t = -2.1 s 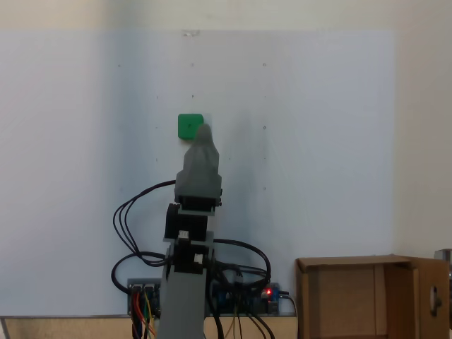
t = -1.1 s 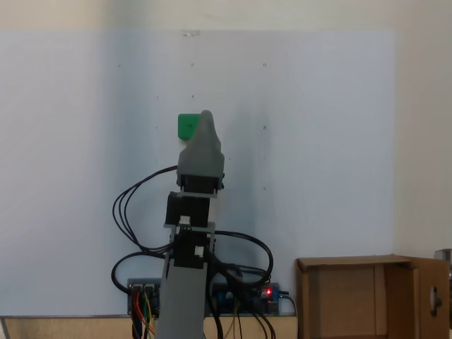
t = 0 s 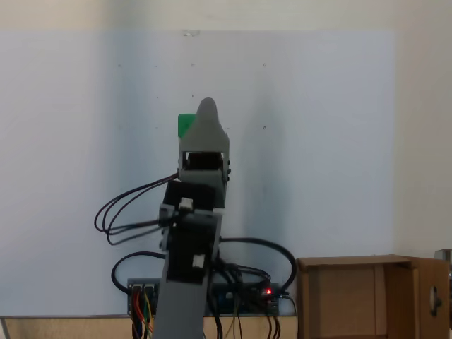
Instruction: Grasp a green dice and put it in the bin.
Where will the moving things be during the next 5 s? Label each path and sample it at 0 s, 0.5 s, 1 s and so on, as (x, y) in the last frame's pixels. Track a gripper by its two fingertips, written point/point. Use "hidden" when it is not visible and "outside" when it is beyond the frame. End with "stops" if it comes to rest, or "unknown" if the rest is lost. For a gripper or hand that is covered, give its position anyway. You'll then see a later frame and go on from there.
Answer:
grey robot gripper: (208, 99)/(207, 112) (204, 123)/(202, 150) (201, 116)/(199, 153) (193, 103)/(192, 146) (187, 99)/(187, 144) (180, 91)/(181, 138) (181, 90)/(181, 137) (187, 92)/(184, 138) (188, 92)/(185, 136) (191, 97)/(187, 140) (195, 96)/(191, 139)

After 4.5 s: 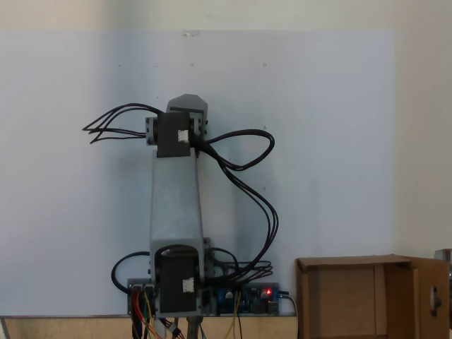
grey robot gripper: (191, 97)/(187, 140) (195, 96)/(191, 139) (195, 98)/(192, 141) (194, 102)/(191, 141) (191, 113)/(189, 141) (192, 114)/(191, 140) (208, 105)/(204, 132) (234, 114)/(227, 139) (300, 193)/(283, 206) (366, 272)/(339, 273) (392, 299)/(359, 296)

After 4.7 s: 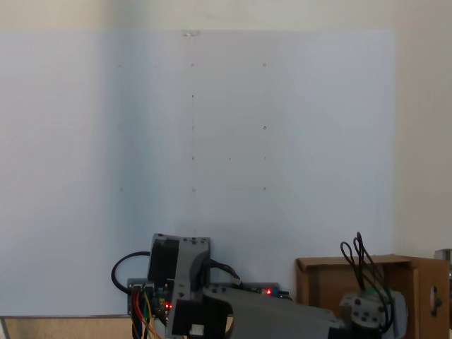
green dice: (376, 302) (373, 293) (371, 285) (363, 280) stops
grey robot gripper: (393, 304)/(362, 300) (391, 296)/(357, 293) (389, 288)/(352, 285) (420, 293)/(375, 291) (445, 192)/(413, 210) (264, 57)/(255, 87) (211, 36)/(208, 63) (203, 44)/(201, 64) (197, 56)/(198, 70) (196, 74)/(199, 83) (194, 92)/(201, 96)

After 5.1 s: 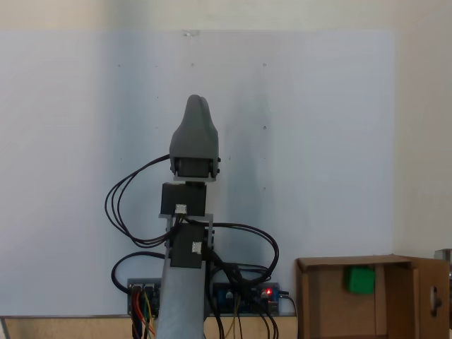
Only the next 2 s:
grey robot gripper: (194, 96)/(201, 98) (191, 106)/(200, 101) (188, 117)/(199, 103) stops

